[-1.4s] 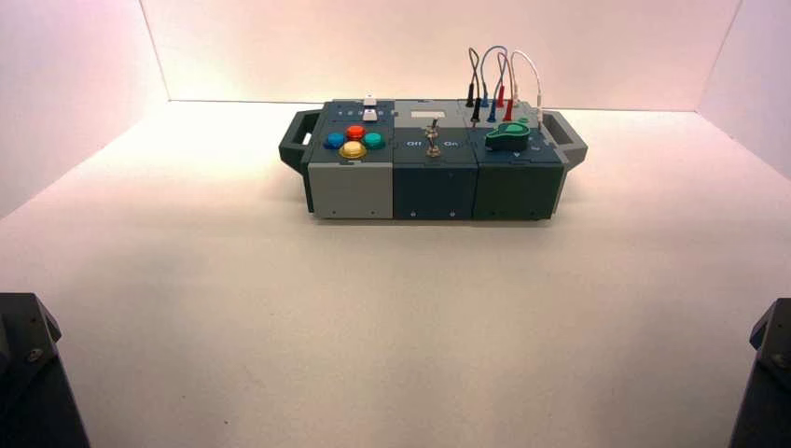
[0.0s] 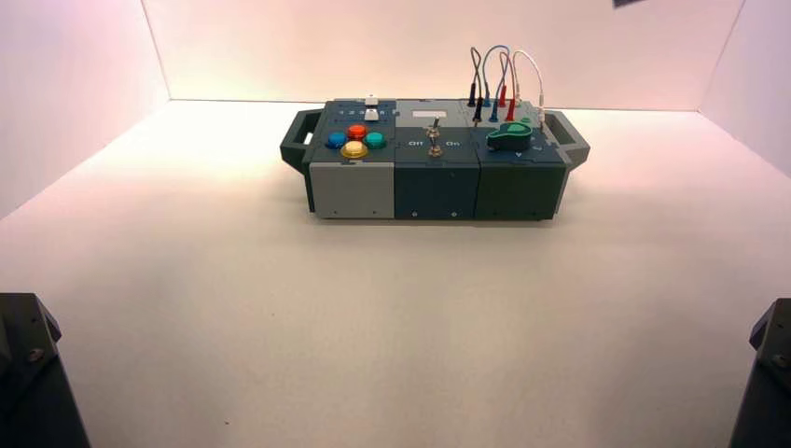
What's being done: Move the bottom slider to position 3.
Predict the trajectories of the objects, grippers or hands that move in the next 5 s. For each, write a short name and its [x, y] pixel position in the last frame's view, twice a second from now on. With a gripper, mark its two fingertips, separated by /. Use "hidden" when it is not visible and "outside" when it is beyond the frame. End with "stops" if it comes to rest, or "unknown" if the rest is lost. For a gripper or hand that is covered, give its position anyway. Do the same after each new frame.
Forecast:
robot's left gripper: outside outside [353, 55]/[353, 55] [378, 87]/[378, 87] [383, 103]/[383, 103] [385, 107]/[385, 107] [383, 108]/[383, 108] [381, 108]/[381, 108] [378, 108]/[378, 108] stops
robot's right gripper: [624, 1]/[624, 1] [592, 6]/[593, 6] [587, 19]/[587, 19] stops

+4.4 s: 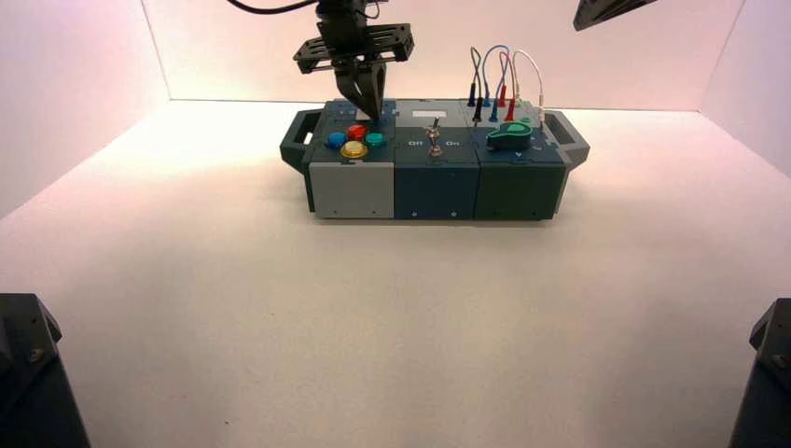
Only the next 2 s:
robot's left gripper: [376, 109]/[376, 109] [374, 109]/[375, 109] [374, 108]/[374, 108] [371, 107]/[371, 107] [372, 75]/[372, 75]

